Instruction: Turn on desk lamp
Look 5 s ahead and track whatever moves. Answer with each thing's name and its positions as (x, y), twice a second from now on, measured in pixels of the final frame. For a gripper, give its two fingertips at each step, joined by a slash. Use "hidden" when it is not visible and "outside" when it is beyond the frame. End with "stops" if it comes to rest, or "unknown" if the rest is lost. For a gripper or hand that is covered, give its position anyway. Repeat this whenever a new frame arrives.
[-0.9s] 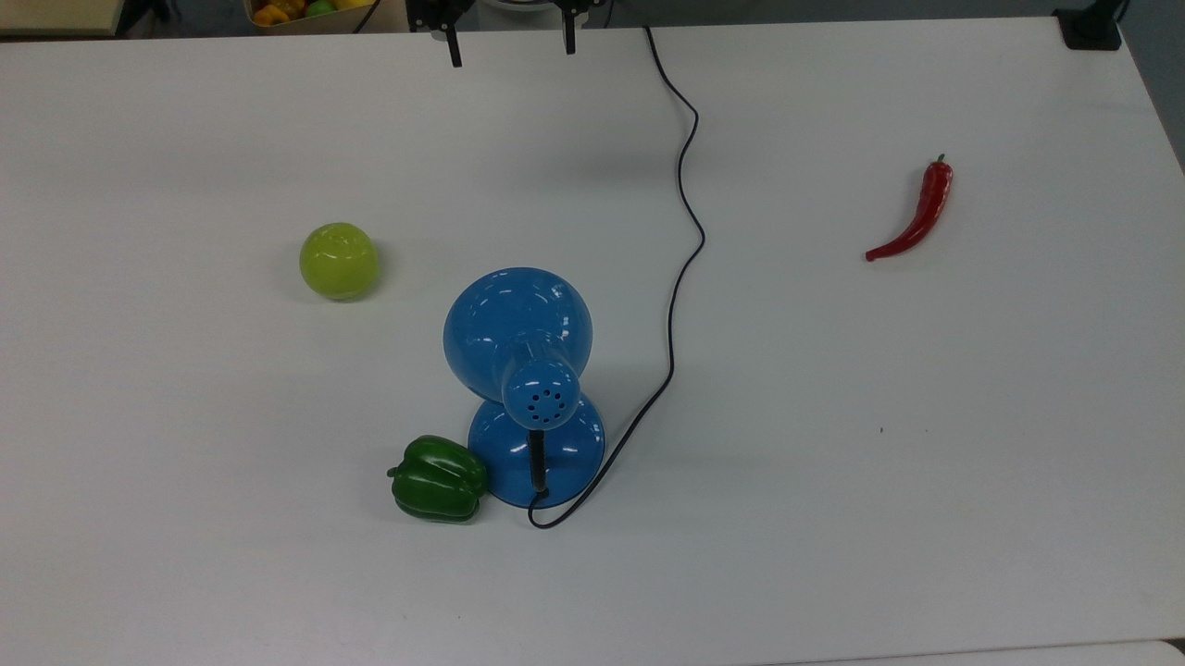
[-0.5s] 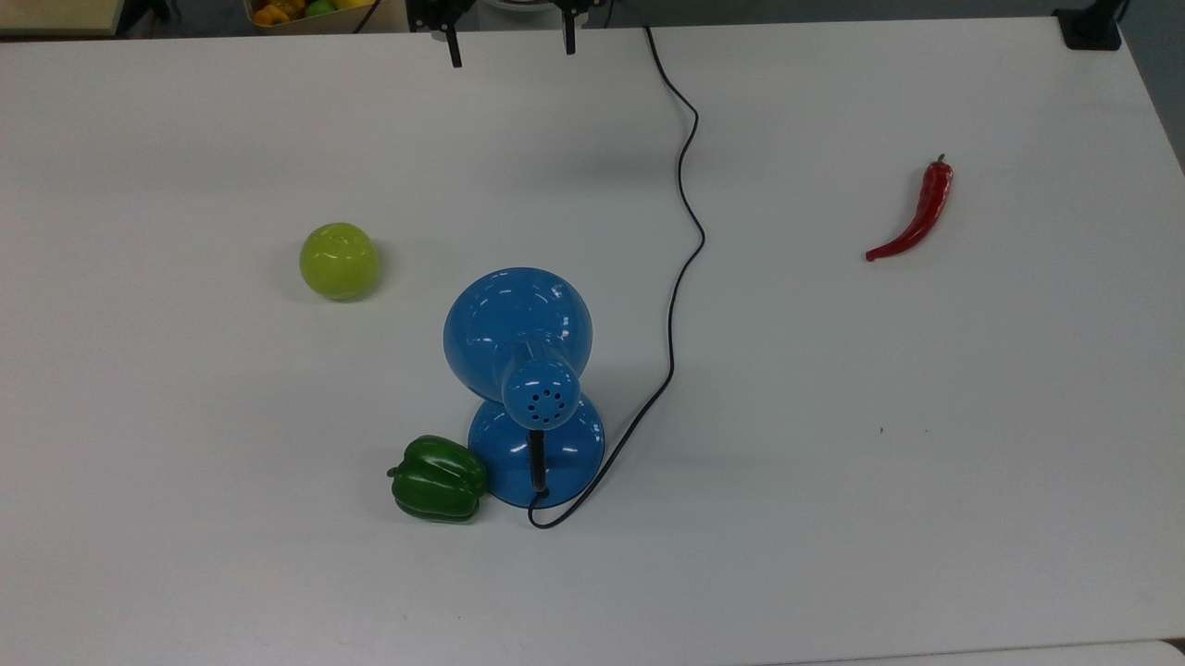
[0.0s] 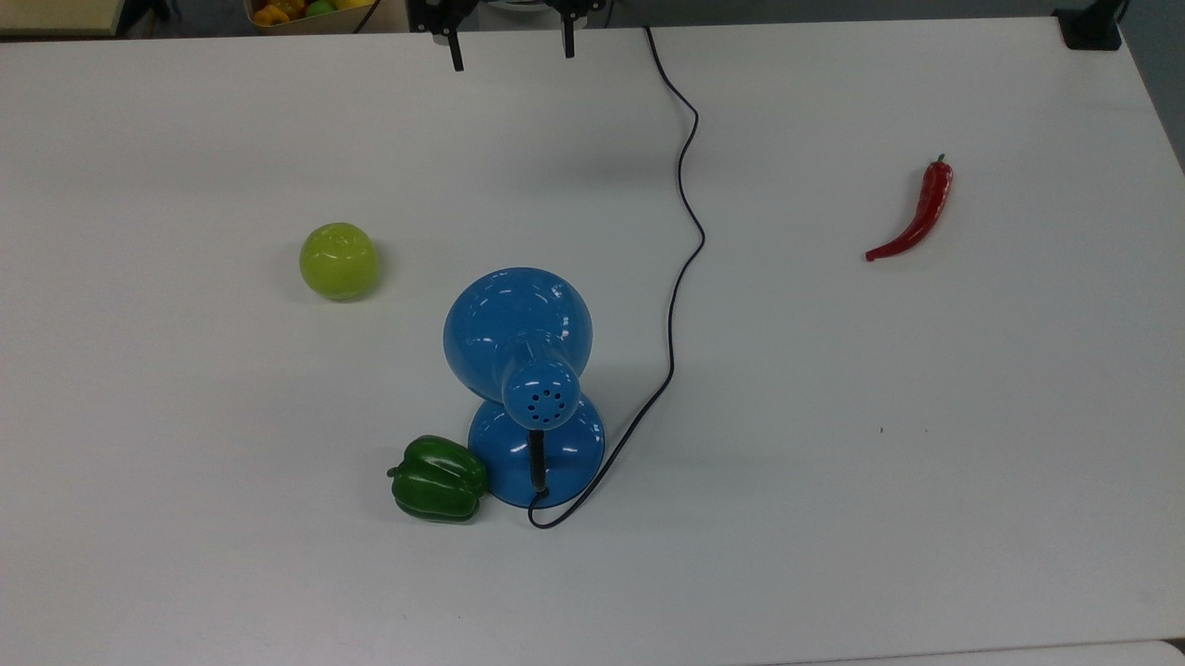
black robot gripper: (459, 68)/(570, 55) (494, 73)/(539, 69) (519, 87)/(528, 87) (527, 138)/(537, 138) (529, 224)/(537, 224) (524, 299)/(531, 299) (522, 360)/(530, 360) (522, 388)/(530, 388) (524, 398)/(531, 398) stops

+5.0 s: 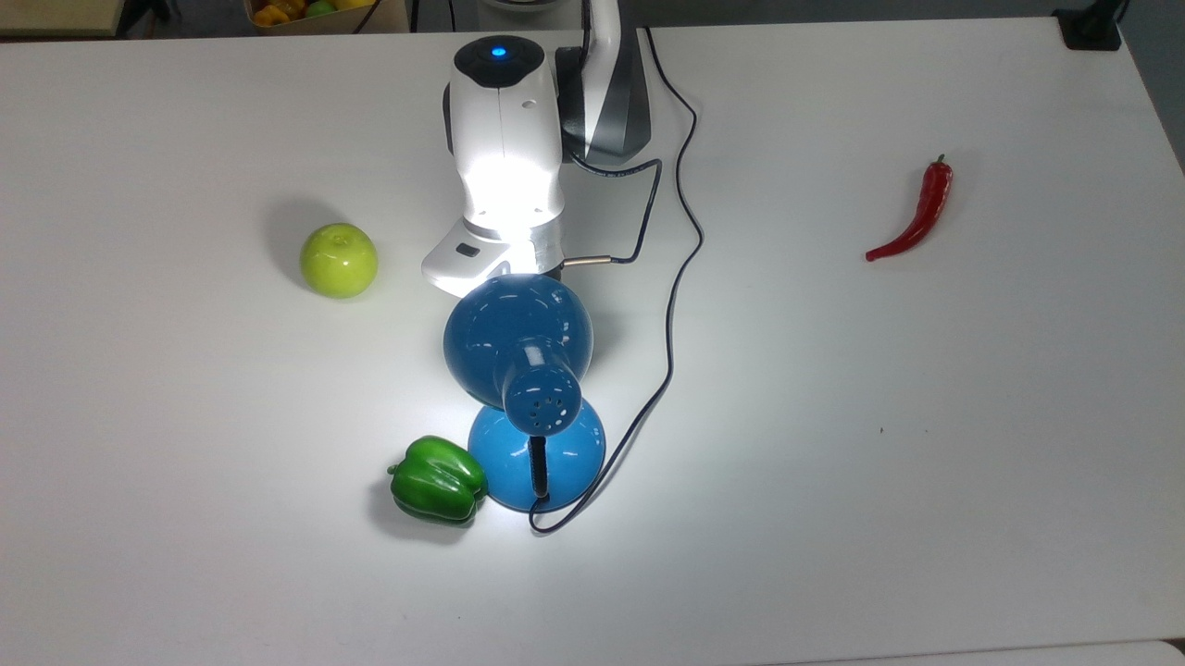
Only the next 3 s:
black robot gripper: (524, 405)/(531, 405) (522, 402)/(533, 402) (494, 341)/(558, 338) (472, 214)/(566, 208) (464, 95)/(571, 95) (480, 41)/(591, 44) (483, 65)/(596, 55)

